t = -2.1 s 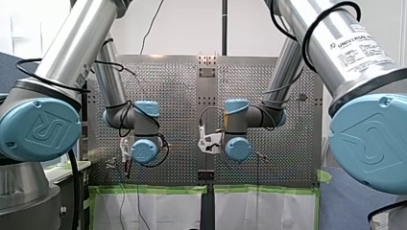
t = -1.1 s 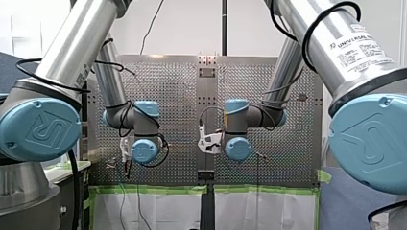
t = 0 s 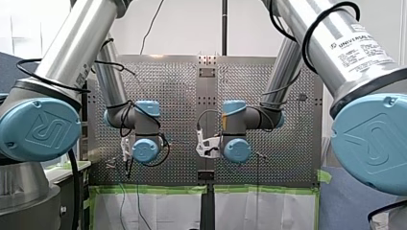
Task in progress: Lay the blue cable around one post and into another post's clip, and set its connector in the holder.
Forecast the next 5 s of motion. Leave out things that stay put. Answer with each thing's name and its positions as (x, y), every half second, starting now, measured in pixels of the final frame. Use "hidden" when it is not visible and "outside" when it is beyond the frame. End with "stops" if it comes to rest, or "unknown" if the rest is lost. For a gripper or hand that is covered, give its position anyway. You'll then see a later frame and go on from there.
blue cable: (138, 189) (138, 189) (138, 189) (139, 187) (141, 180) (143, 173) (140, 165) (131, 158) (123, 150) (117, 143) (113, 139)
robot's left gripper: (161, 139) (161, 139) (161, 139) (160, 141) (162, 128) (156, 113) (147, 99) (135, 80) (124, 68) (119, 58) (116, 52)
robot's right gripper: (219, 142) (219, 142) (219, 142) (216, 144) (209, 122) (209, 92) (203, 79) (197, 72) (189, 72) (186, 61) (184, 57)

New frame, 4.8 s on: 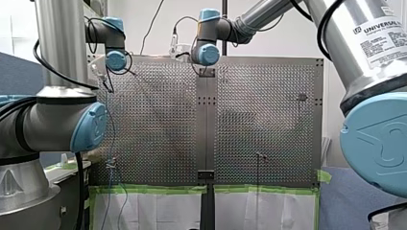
blue cable: (114, 140) (111, 137) (107, 134) (106, 133) (108, 134) (111, 136) (114, 137) (117, 137) (120, 134) (121, 131) (124, 128)
robot's left gripper: (118, 57) (112, 53) (110, 56) (109, 64) (114, 71) (115, 78) (120, 84) (117, 87) (120, 88) stops
robot's right gripper: (185, 55) (183, 58) (182, 54) (182, 58) (186, 59) (187, 64) (191, 76) (195, 89) (202, 97) (212, 105) (222, 114)

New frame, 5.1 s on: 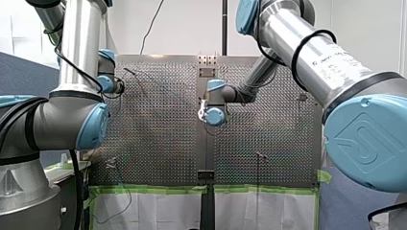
blue cable: (124, 128) (127, 127) (133, 126) (139, 127) (146, 127) (155, 126) (162, 126) (165, 129) (165, 132) stops
robot's right gripper: (224, 116) (237, 128) (254, 152) (273, 177) (288, 190) (304, 200) (313, 206) (325, 202) (311, 185) (302, 165) (298, 145)

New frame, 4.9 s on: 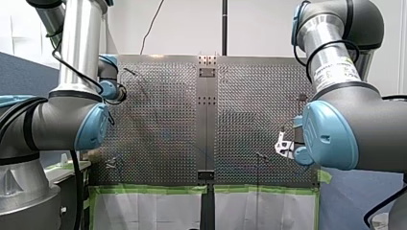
robot's left gripper: (122, 96) (122, 97) (123, 101) (119, 94) (122, 95) (122, 94) (120, 91) (115, 75) (116, 53) (127, 50) (128, 48)

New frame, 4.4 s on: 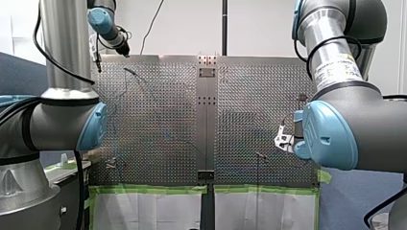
robot's left gripper: (126, 51) (128, 44) (129, 53) (127, 54) (122, 60) (121, 61) (122, 60) (122, 60) (130, 50) (146, 66) (154, 91)

